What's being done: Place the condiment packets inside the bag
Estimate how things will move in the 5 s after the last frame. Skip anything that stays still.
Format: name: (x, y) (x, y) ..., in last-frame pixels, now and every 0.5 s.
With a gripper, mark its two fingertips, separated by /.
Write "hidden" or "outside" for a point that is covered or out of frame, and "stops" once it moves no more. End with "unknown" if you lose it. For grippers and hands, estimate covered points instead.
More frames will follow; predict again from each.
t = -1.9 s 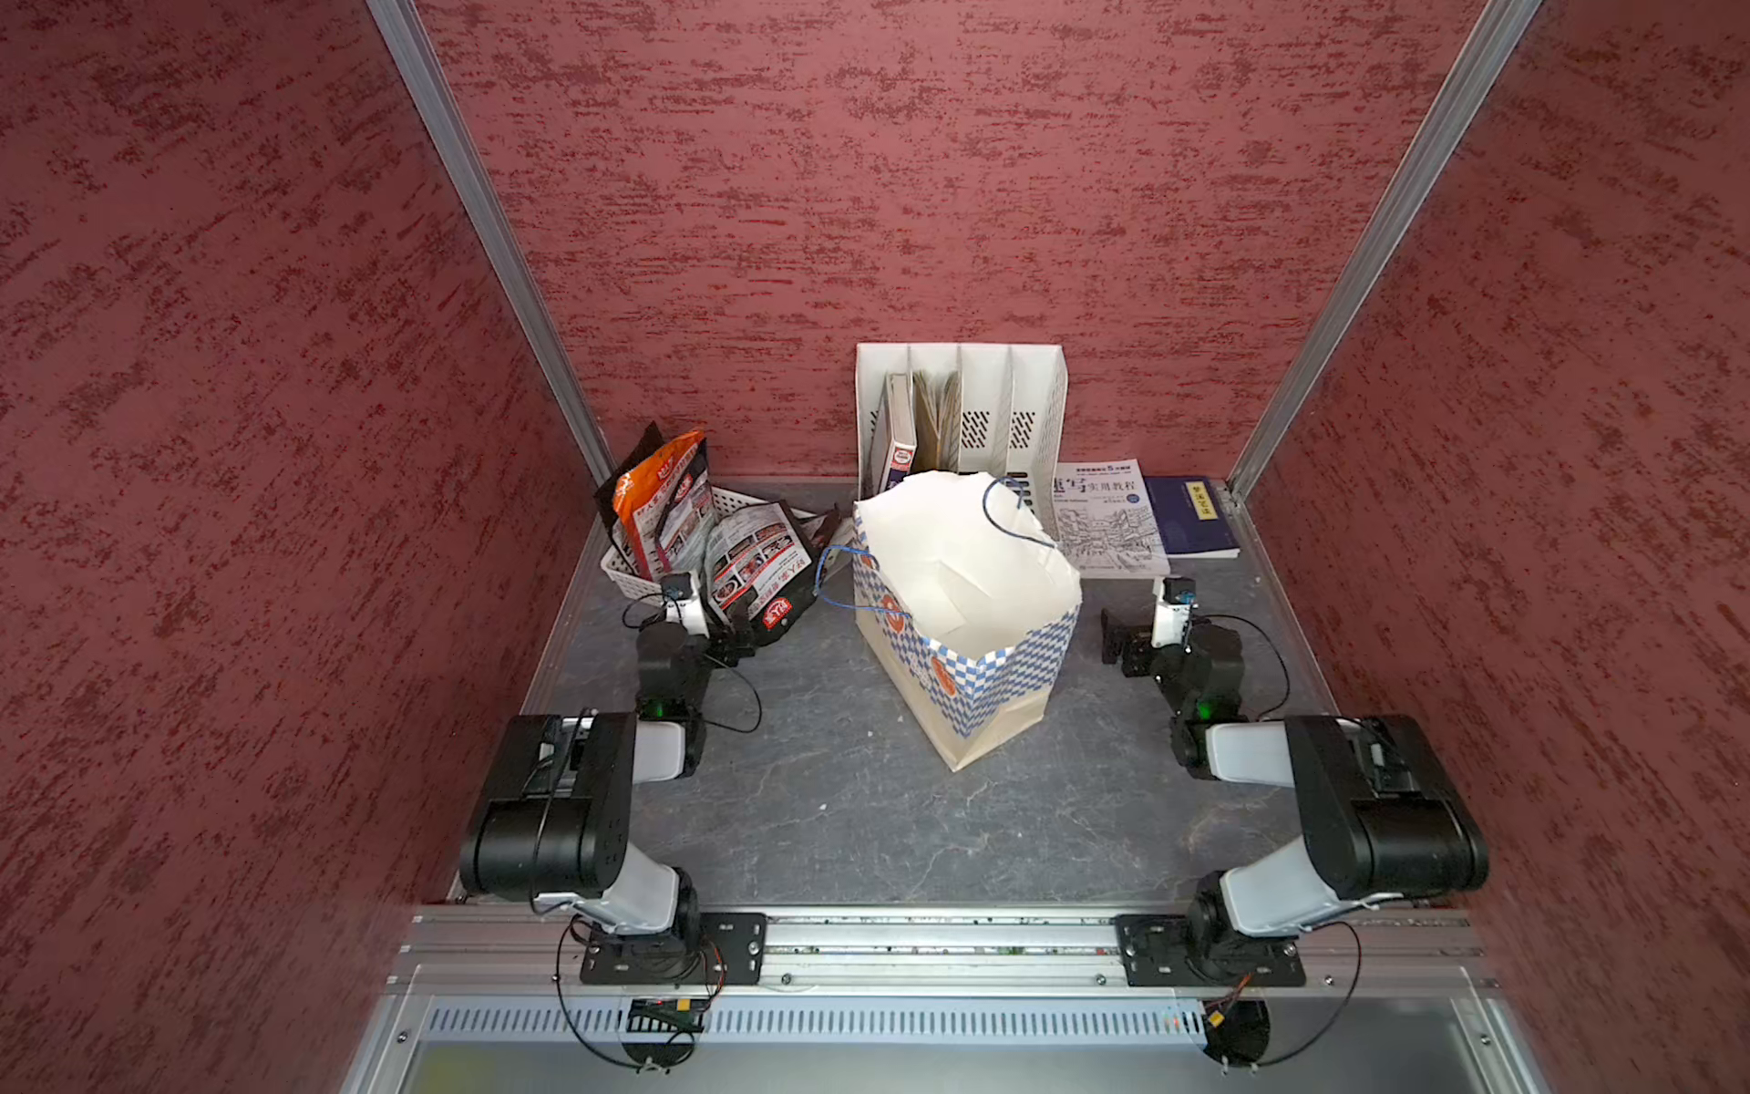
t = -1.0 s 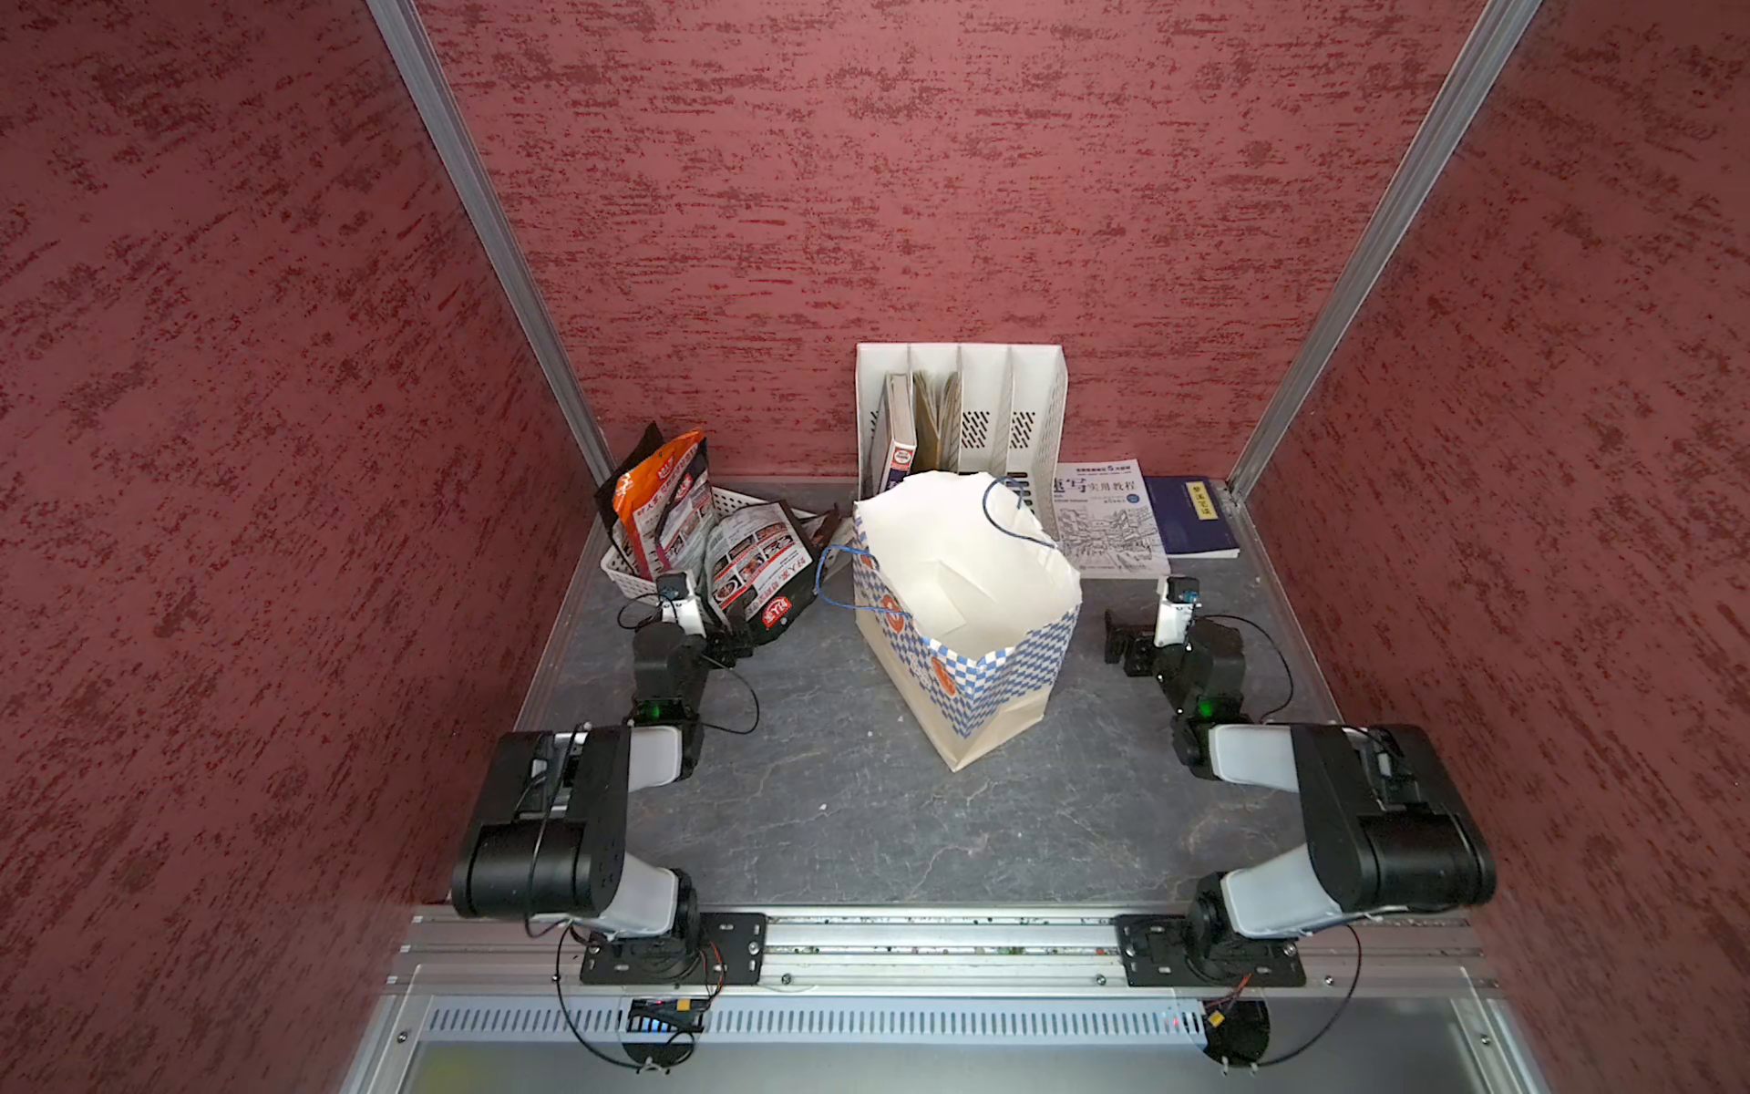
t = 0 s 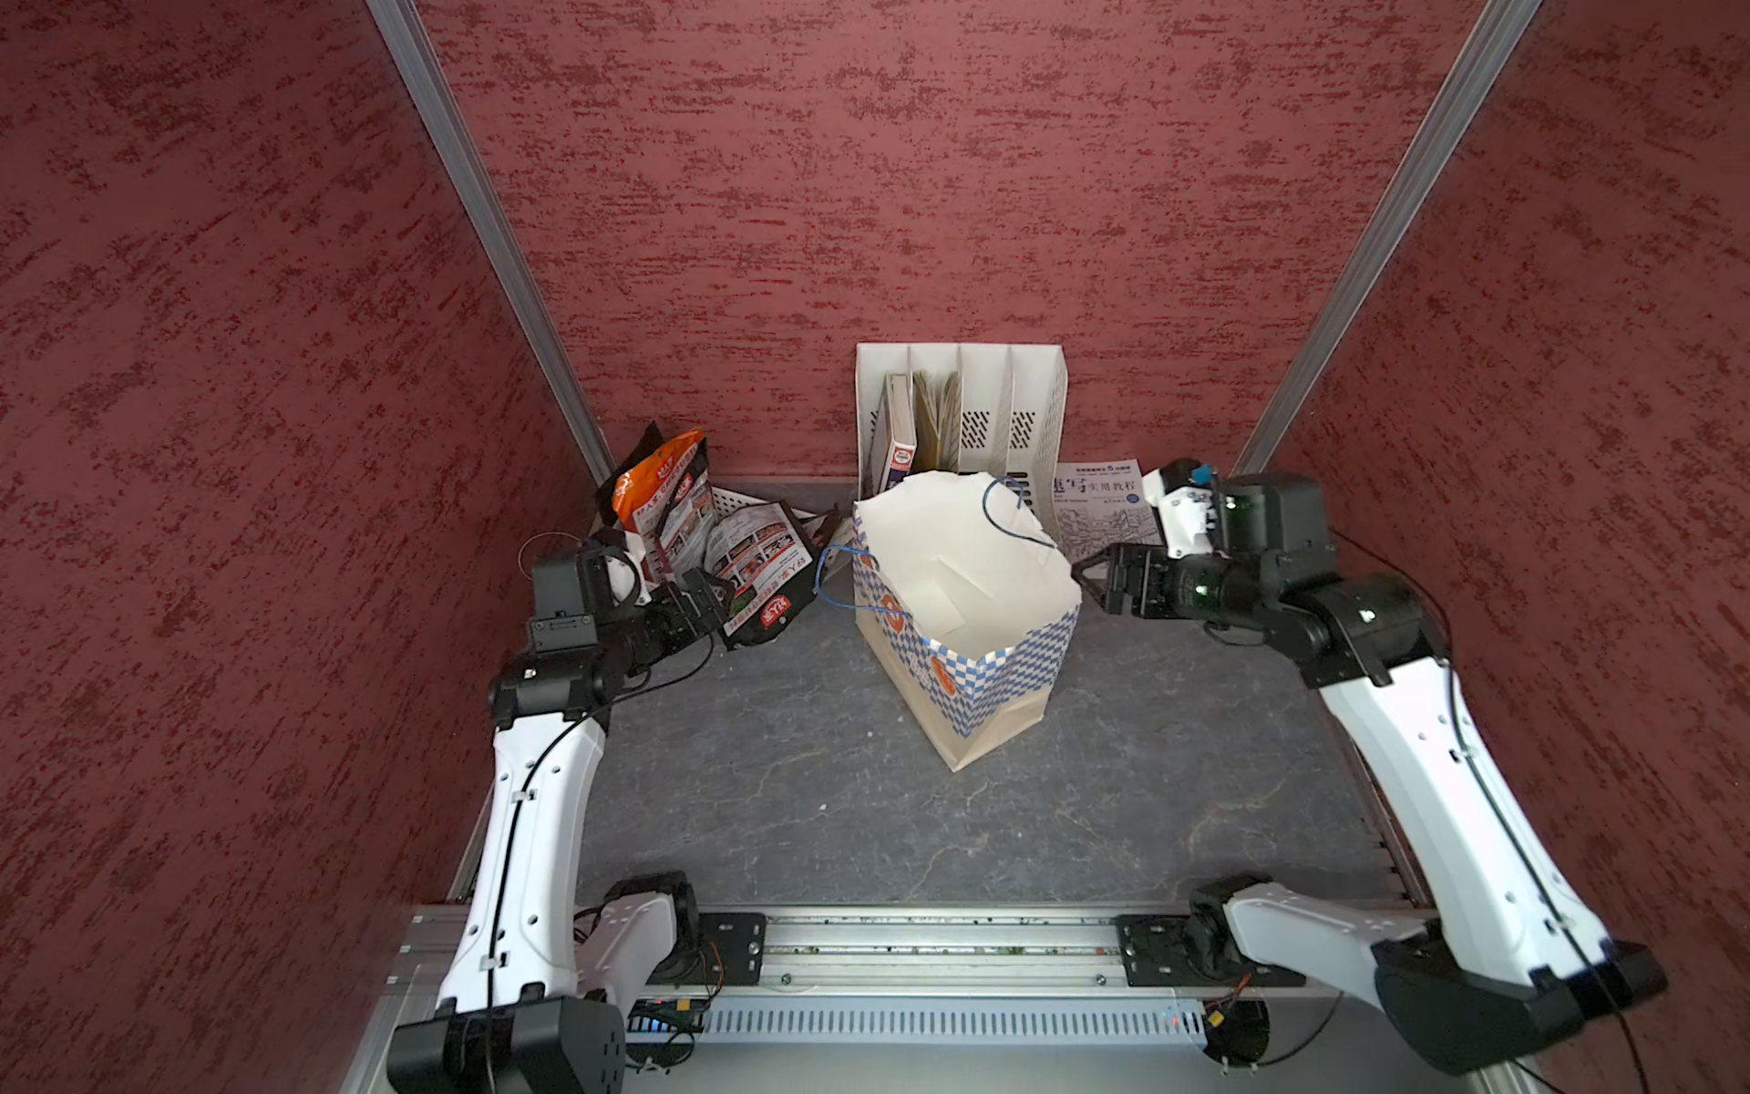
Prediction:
blue checkered paper bag: (962, 613) (962, 613) (960, 613) (953, 604) (947, 600) (947, 601) (946, 575) (798, 430) (454, 413) (413, 423) (394, 431)
robot's left gripper: (676, 623)/(733, 588) (685, 634)/(743, 604) (735, 625)/(793, 600) (834, 647)/(896, 621) (861, 634)/(895, 619) (876, 627)/(880, 625) (888, 576)/(889, 576) (731, 466)/(733, 466) (448, 518)/(450, 517) (427, 535)/(429, 535) (442, 539)/(444, 538)
robot's right gripper: (1075, 572)/(1129, 573) (1046, 571)/(1080, 571) (1055, 573)/(1055, 573) (1047, 575)/(1048, 574) (1041, 592)/(1042, 592) (1036, 594)/(1037, 594) (1095, 613)/(1161, 599) (1102, 591)/(1169, 597) (883, 598)/(918, 611) (803, 598)/(824, 612) (799, 594)/(810, 604)

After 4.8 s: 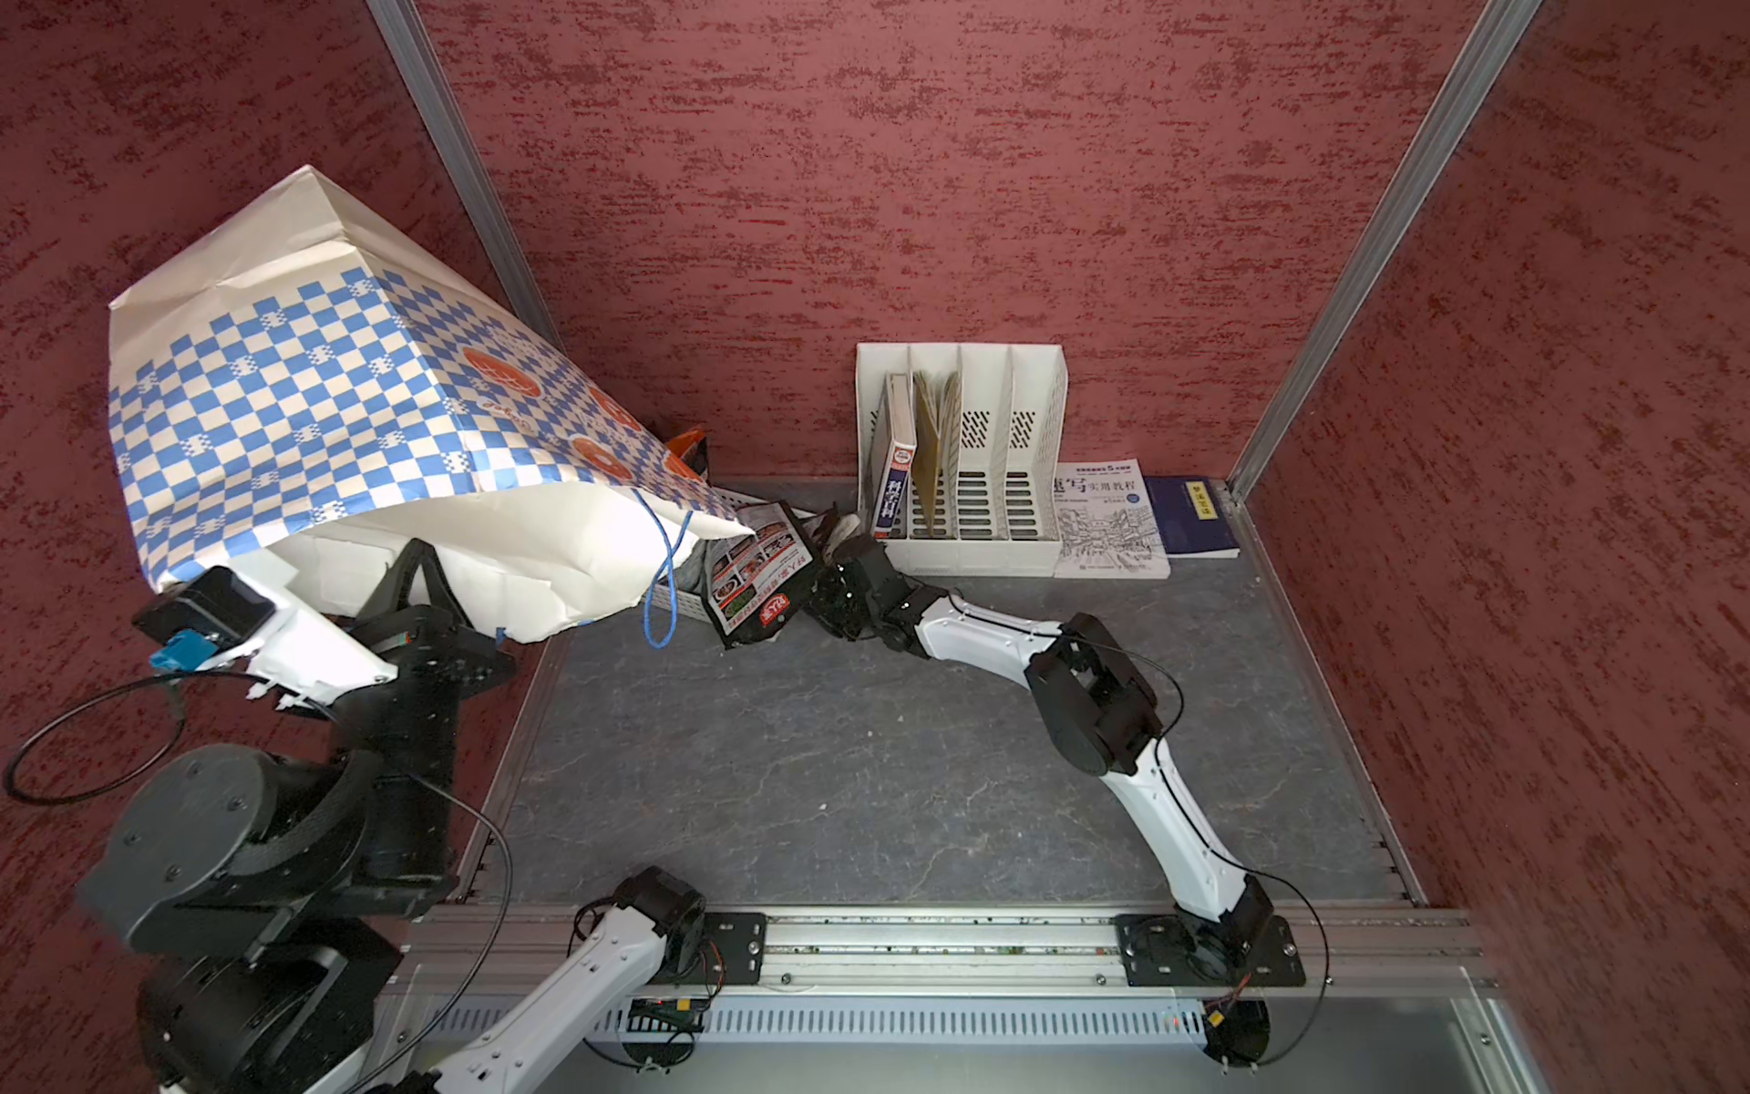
blue checkered paper bag: (388, 429) (403, 434) (413, 438) (406, 443) (405, 446) (387, 442) (401, 428) (488, 429) (676, 515) (821, 652) (846, 658)
white plastic basket: (716, 550) (713, 554) (711, 558) (711, 558) (711, 558) (721, 573) (777, 630) (888, 677) (1050, 659) (1094, 645) (1094, 645)
dark red condiment packet: hidden hidden hidden hidden hidden hidden hidden (778, 643) (945, 629) (987, 613) (987, 613)
orange condiment packet: (656, 501) (656, 501) (656, 501) (656, 501) (656, 501) (666, 516) (712, 577) (814, 630) (986, 612) (1036, 596) (1036, 596)
purple and cream condiment packet: (681, 509) (681, 509) (681, 509) (681, 509) (681, 509) (689, 525) (734, 588) (836, 640) (1007, 621) (1055, 607) (1055, 607)
green condiment packet: (760, 572) (754, 567) (749, 563) (749, 561) (749, 561) (759, 576) (820, 629) (938, 672) (1105, 660) (1151, 658) (1151, 662)
black condiment packet: (757, 542) (757, 545) (757, 547) (757, 547) (757, 547) (764, 563) (818, 618) (929, 661) (1091, 648) (1129, 640) (1129, 640)
robot's left gripper: (433, 538)/(435, 537) (453, 542)/(455, 541) (454, 543)/(455, 543) (453, 548)/(455, 547) (446, 554)/(448, 553) (431, 554)/(433, 553) (447, 529)/(449, 528) (493, 511)/(495, 510) (662, 545)/(664, 545) (743, 646)/(744, 646) (778, 652)/(781, 651)
robot's right gripper: (795, 589)/(810, 602) (798, 583)/(807, 590) (771, 578)/(782, 589) (783, 590)/(802, 604) (780, 596)/(791, 604) (784, 605)/(787, 607) (842, 679)/(845, 680) (991, 694)/(993, 696) (1159, 696)/(1163, 699) (1196, 681)/(1233, 709) (1225, 636)/(1270, 659)

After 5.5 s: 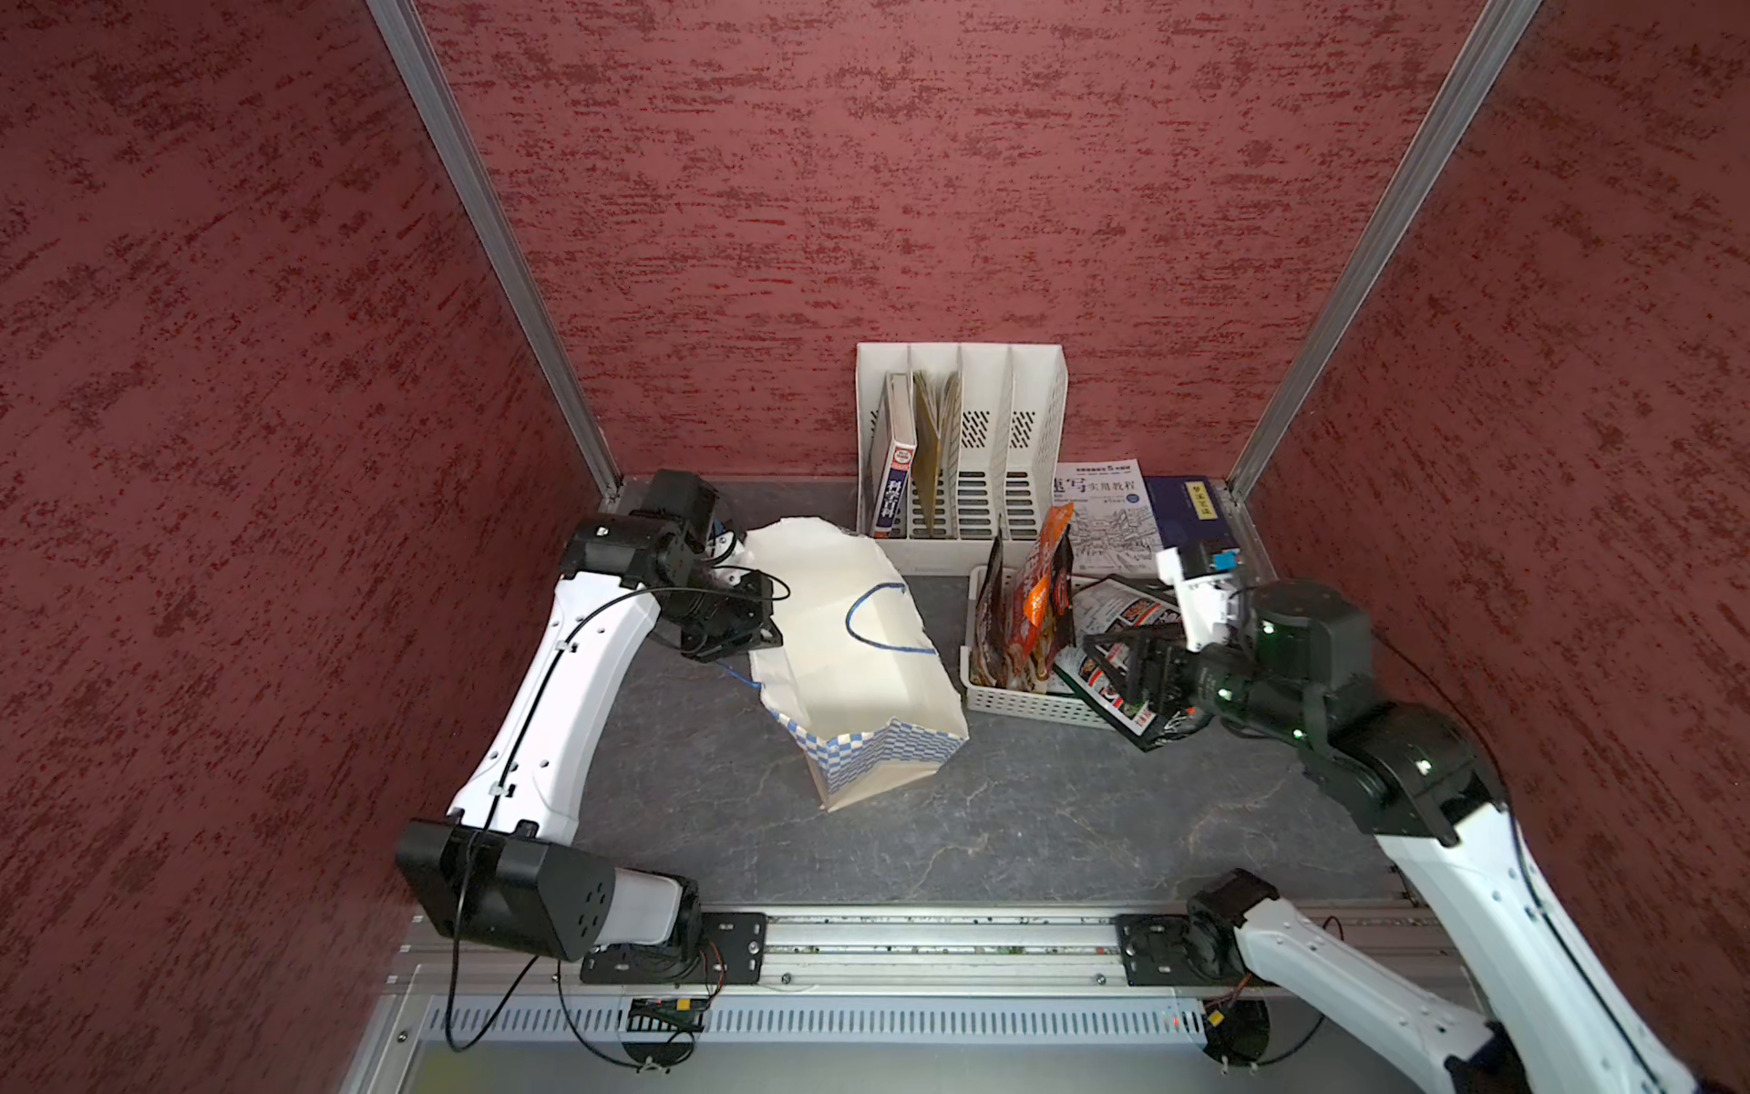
dark red condiment packet: (987, 613) (991, 615) (1003, 624) (1009, 610) (1026, 575) (983, 571) (906, 588) (875, 610) (883, 641) (877, 677) (859, 713)
robot's left gripper: (778, 642)/(779, 642) (751, 641)/(752, 640) (752, 644)/(753, 643) (759, 644)/(764, 643) (771, 639)/(772, 638) (792, 634)/(793, 633) (792, 628)/(794, 628) (795, 631)/(797, 631) (801, 634)/(802, 634) (804, 618)/(806, 618) (811, 622)/(812, 622)
robot's right gripper: (1080, 644)/(1119, 635) (977, 627)/(1025, 616) (981, 608)/(1011, 607) (1002, 610)/(1003, 610) (1031, 566)/(1032, 565) (1009, 552)/(1010, 550) (909, 600)/(909, 597) (871, 634)/(871, 632) (893, 665)/(892, 663) (899, 691)/(898, 690) (884, 745)/(884, 743)

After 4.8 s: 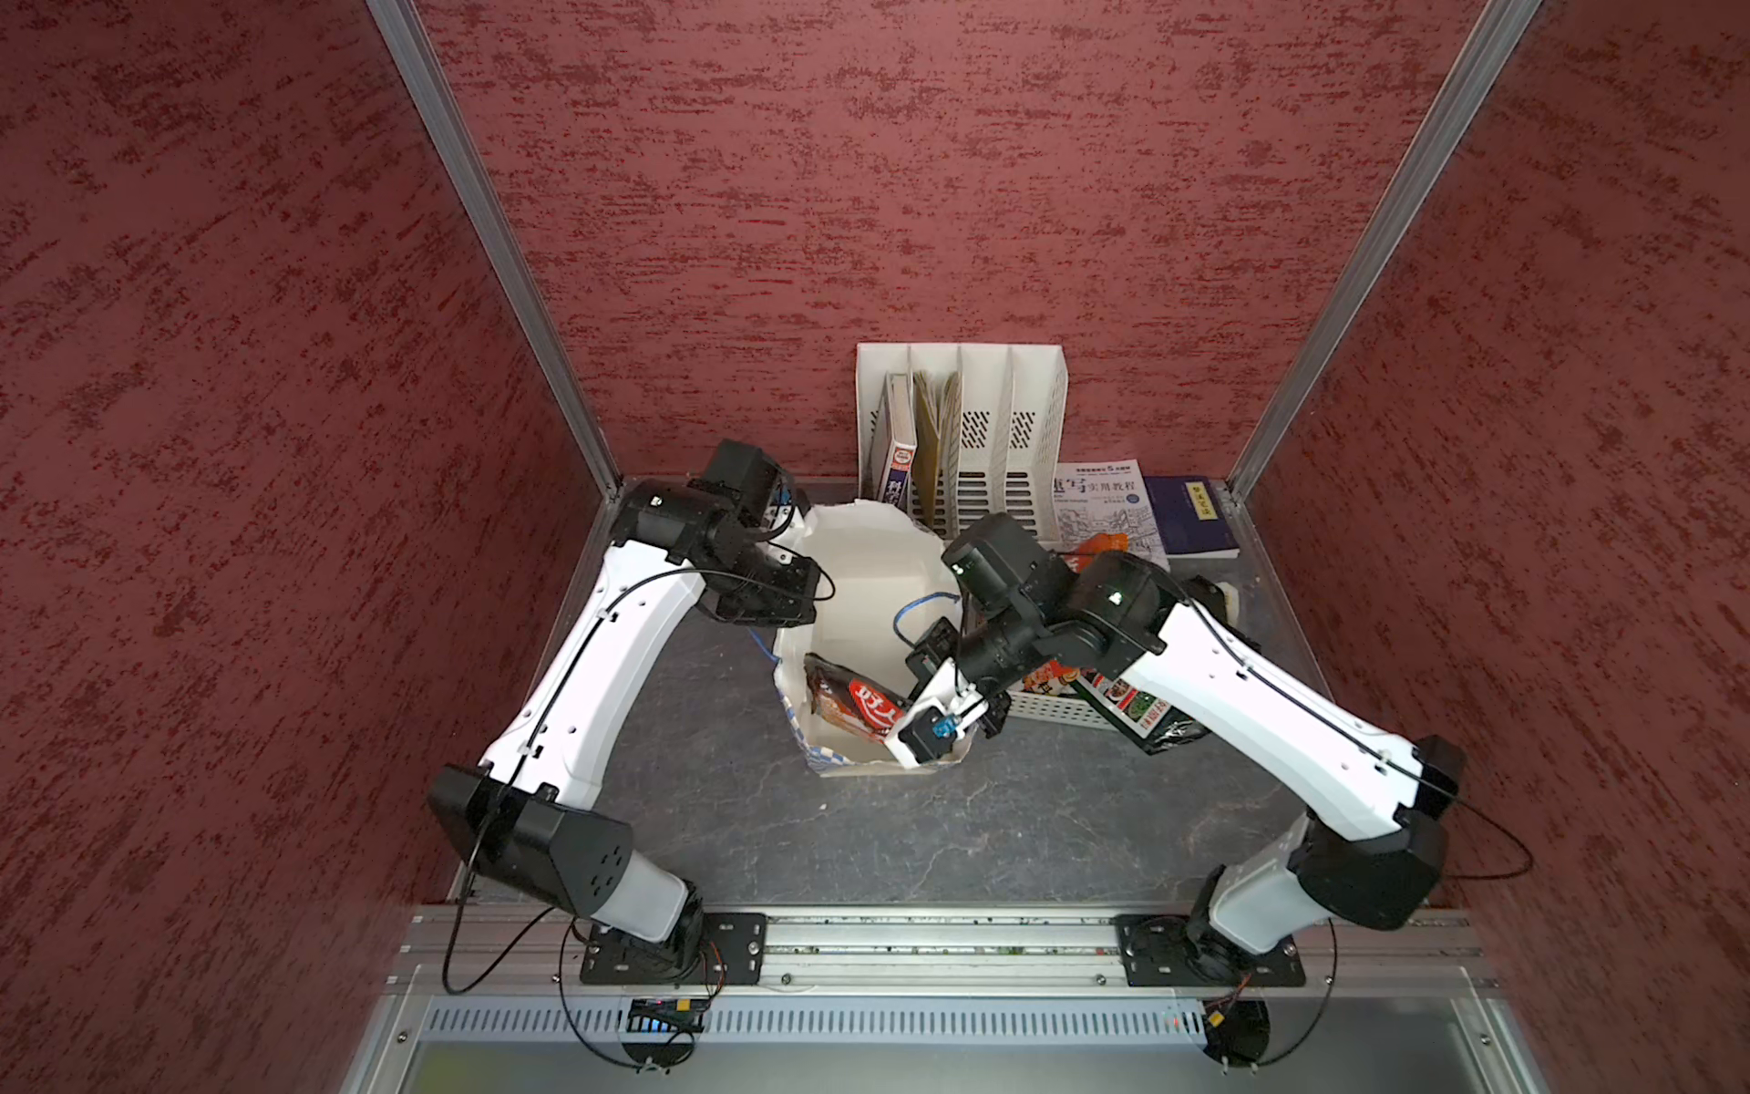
dark red condiment packet: (864, 703) (855, 729) (882, 747) (900, 747) stops
orange condiment packet: (1050, 615) (1050, 615) (1050, 615) (1050, 615) (1050, 615) (1047, 618) (1049, 606) (1066, 520) (984, 596) (906, 625) (885, 644)
robot's right gripper: (893, 726)/(891, 724) (883, 745)/(874, 735) (911, 751)/(885, 704) (1070, 555)/(1117, 547) (1078, 599)/(1110, 617) (1043, 609)/(1065, 626) (1053, 614)/(1055, 615) (1088, 550)/(1090, 549) (1040, 617)/(1039, 614) (977, 628)/(977, 625) (945, 644)/(945, 641)

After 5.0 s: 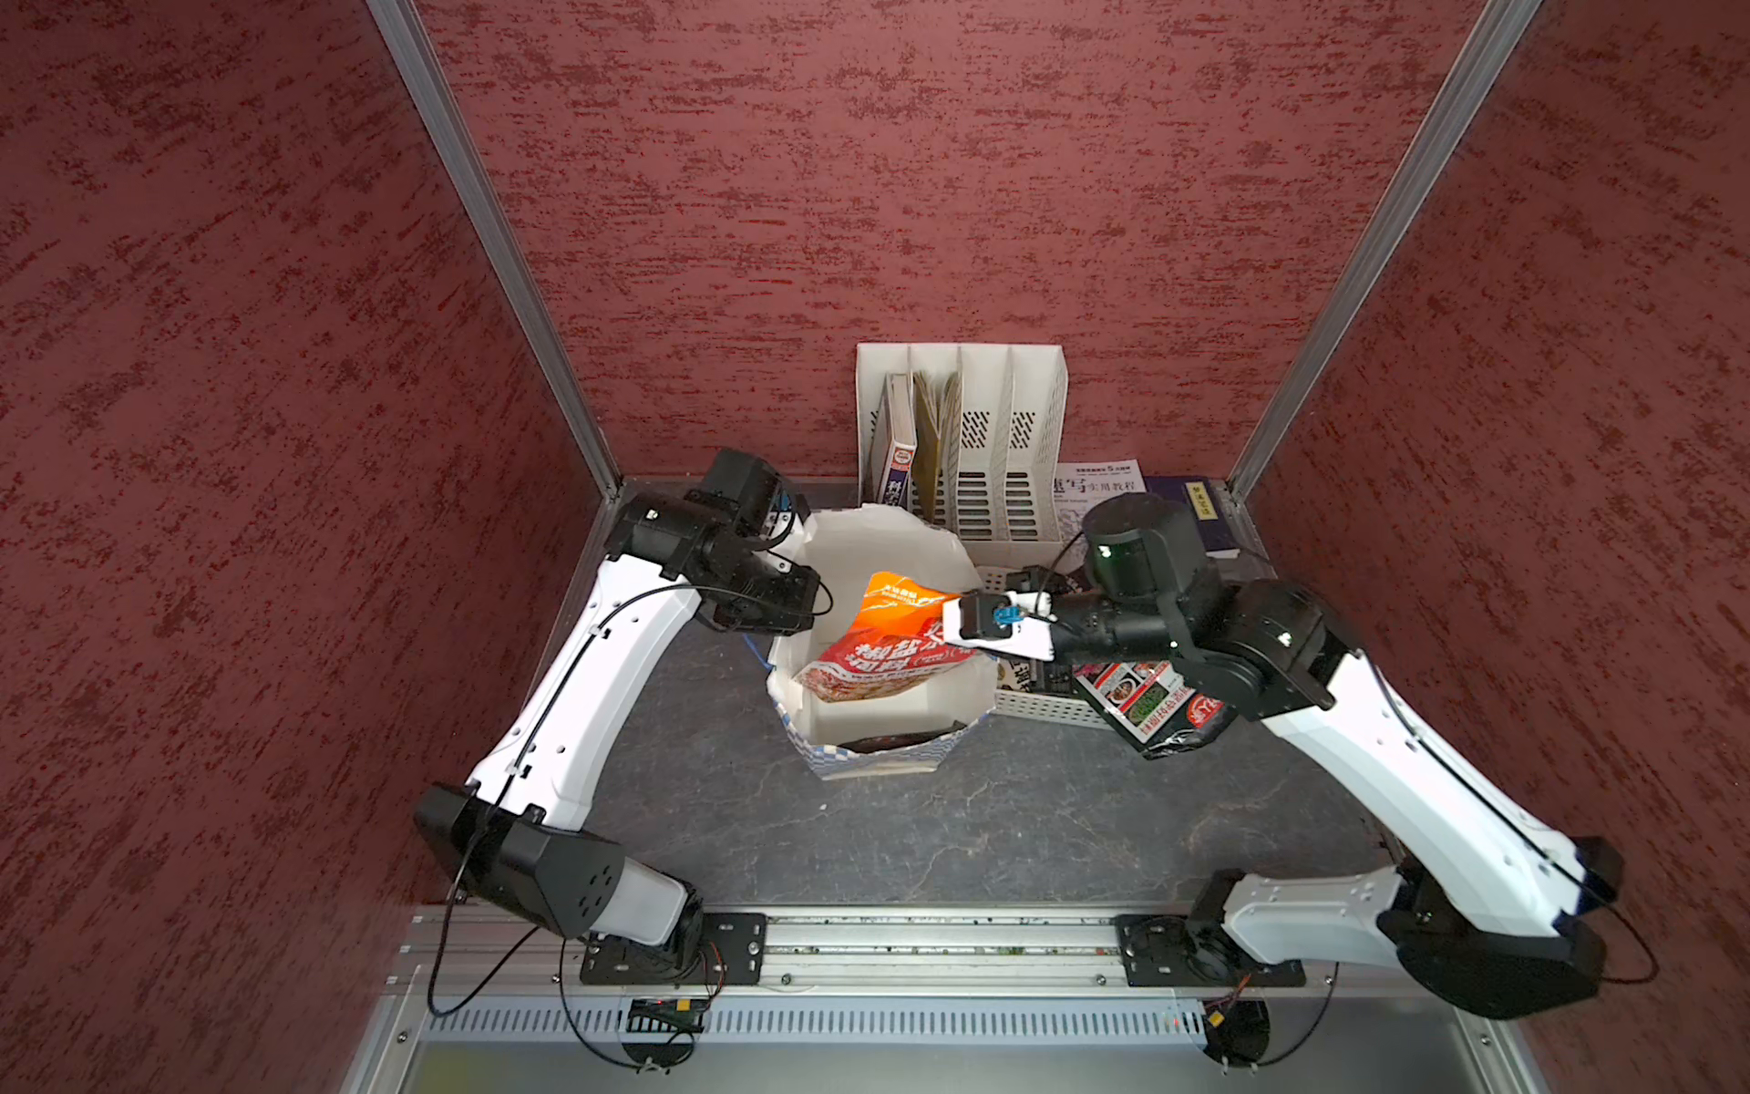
dark red condiment packet: (897, 741) (893, 739) (889, 736) (891, 736) (908, 741) (883, 692) (922, 741) stops
orange condiment packet: (886, 643) (871, 669) (867, 692) (870, 717) (900, 728) (878, 673) (908, 730) stops
purple and cream condiment packet: (1053, 635) (1053, 635) (1053, 635) (1053, 635) (1053, 635) (1053, 635) (1053, 635) (1050, 626) (1045, 583) (921, 561) (903, 587)
robot's right gripper: (951, 641)/(951, 638) (928, 656)/(928, 653) (909, 689)/(909, 687) (917, 713)/(916, 663) (1031, 575)/(1084, 541) (1098, 595)/(1150, 611) (1067, 612)/(1101, 626) (1070, 619)/(1070, 619) (1082, 564)/(1083, 563) (999, 473)/(1000, 472) (972, 581)/(972, 579)

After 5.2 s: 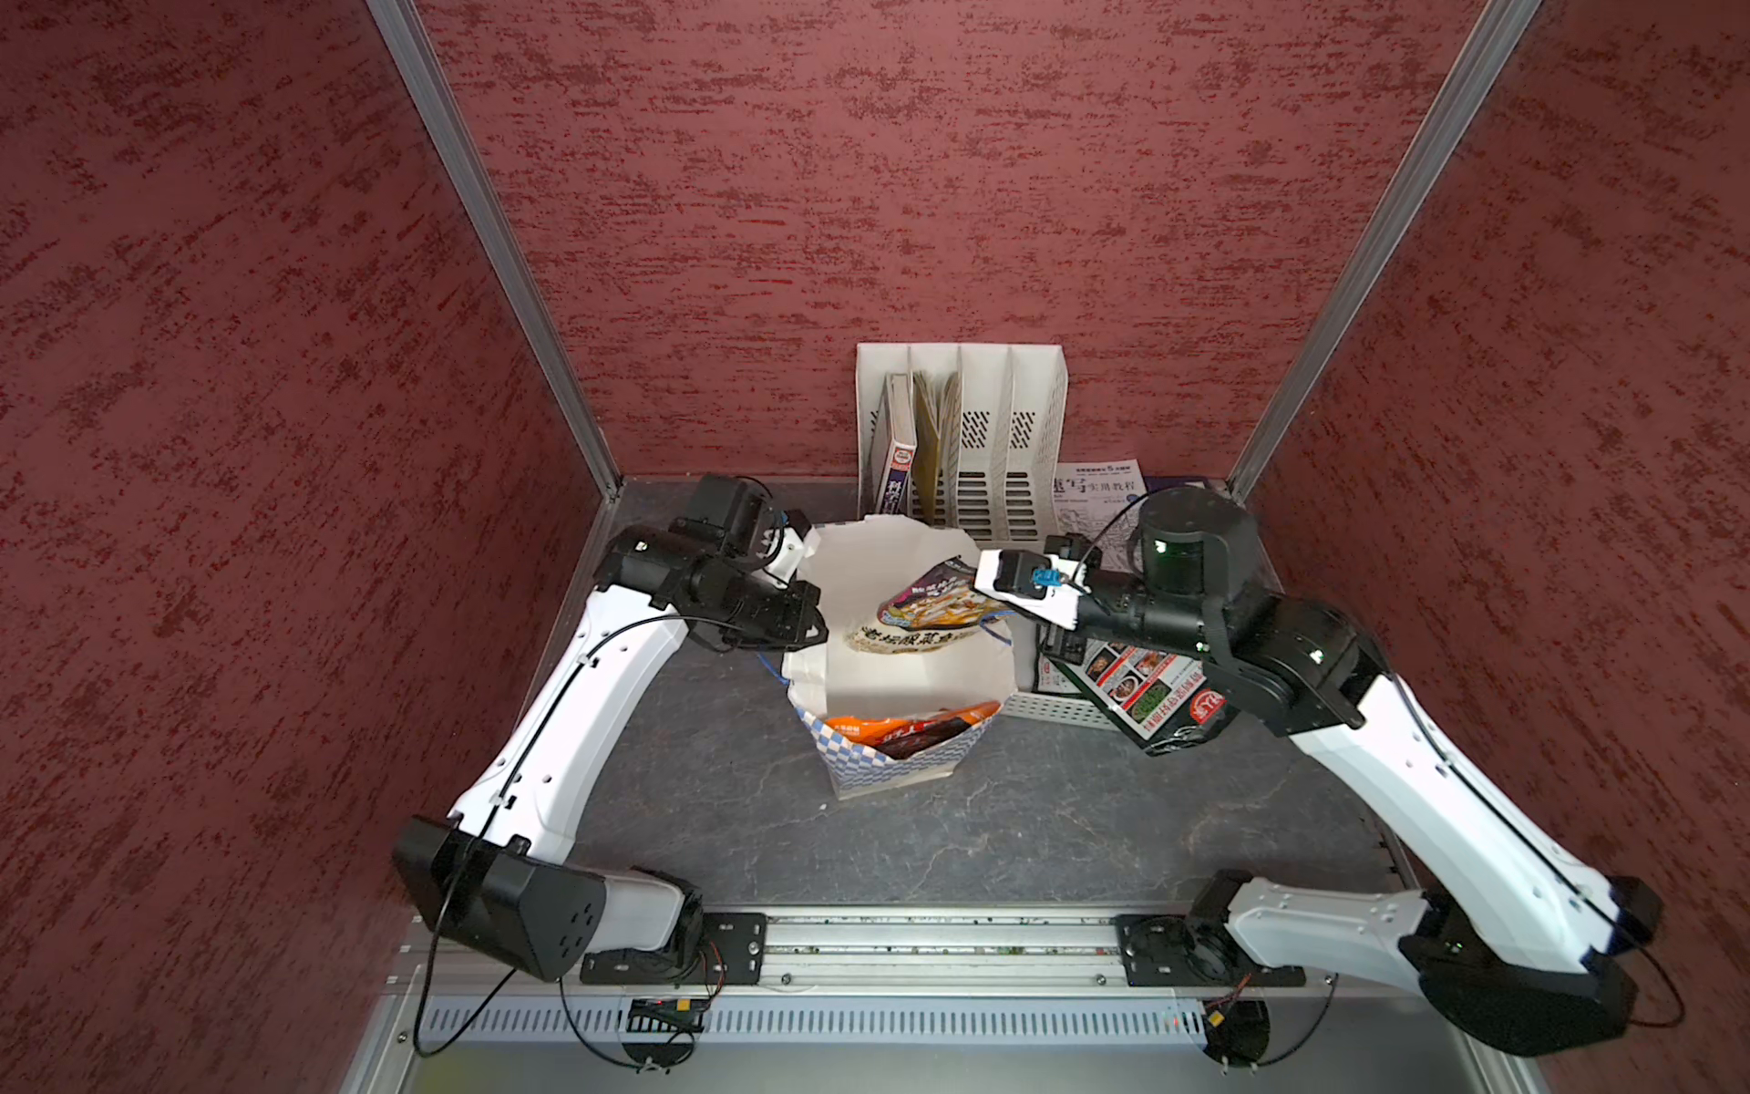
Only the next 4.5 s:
purple and cream condiment packet: (924, 610) (900, 686) (900, 697) stops
green condiment packet: (1151, 667) (1151, 667) (1151, 667) (1151, 667) (1151, 664) (1151, 661) (1165, 632) (1137, 563) (1020, 500) (908, 487)
robot's right gripper: (972, 588)/(972, 586) (917, 669)/(917, 668) (902, 703)/(899, 681) (1027, 575)/(1079, 535) (1222, 670)/(1269, 724) (1169, 713)/(1187, 755) (1184, 672)/(1185, 673) (1193, 519)/(1194, 519) (1035, 364)/(1036, 364) (896, 414)/(897, 414)

